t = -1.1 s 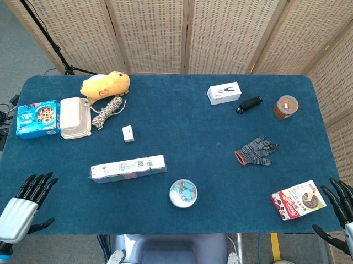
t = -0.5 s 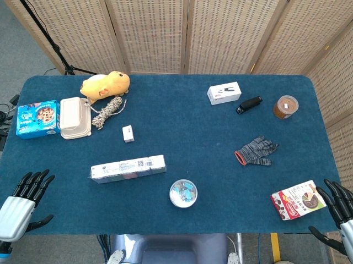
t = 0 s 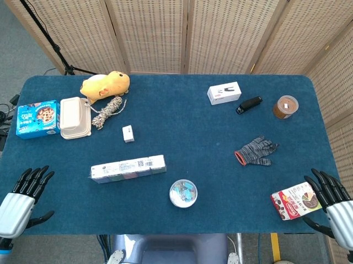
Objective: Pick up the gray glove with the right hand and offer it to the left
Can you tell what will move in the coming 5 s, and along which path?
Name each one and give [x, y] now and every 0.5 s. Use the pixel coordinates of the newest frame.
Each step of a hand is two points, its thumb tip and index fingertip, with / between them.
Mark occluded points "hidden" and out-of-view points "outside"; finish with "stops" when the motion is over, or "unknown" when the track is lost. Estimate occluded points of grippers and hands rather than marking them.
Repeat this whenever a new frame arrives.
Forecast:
gray knit glove with red cuff: [256, 152] [256, 152] [256, 152] [256, 152] [255, 153] [253, 155] [249, 155] [240, 155] [216, 158] [203, 158] [202, 159]
left robot hand: [54, 212]/[54, 172] [55, 206]/[54, 166] [53, 200]/[50, 160] [52, 198]/[48, 158] [50, 197]/[46, 157] [53, 197]/[49, 157] [65, 195]/[68, 156] [87, 187]/[99, 149] [117, 186]/[138, 151] [131, 188]/[158, 155] [130, 188]/[160, 158]
right robot hand: [303, 218]/[304, 177] [285, 182]/[274, 144] [279, 167]/[267, 133] [272, 167]/[258, 136] [266, 164]/[254, 138] [261, 161]/[255, 145] [258, 160]/[253, 147] [246, 161]/[244, 150] [223, 164]/[221, 153] [210, 166]/[208, 155] [209, 168]/[207, 156]

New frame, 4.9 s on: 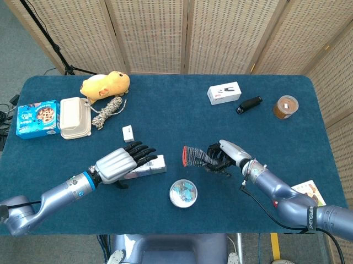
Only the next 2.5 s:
gray knit glove with red cuff: [203, 158] [197, 164] [195, 163] [197, 162] stops
left robot hand: [128, 187]/[157, 157] [140, 191]/[169, 163] [145, 193]/[174, 163] [148, 192]/[176, 160] [149, 191]/[176, 158] [152, 191]/[178, 158]
right robot hand: [210, 167]/[208, 156] [204, 171]/[203, 160] [202, 172]/[201, 160] [202, 170]/[203, 159] stops

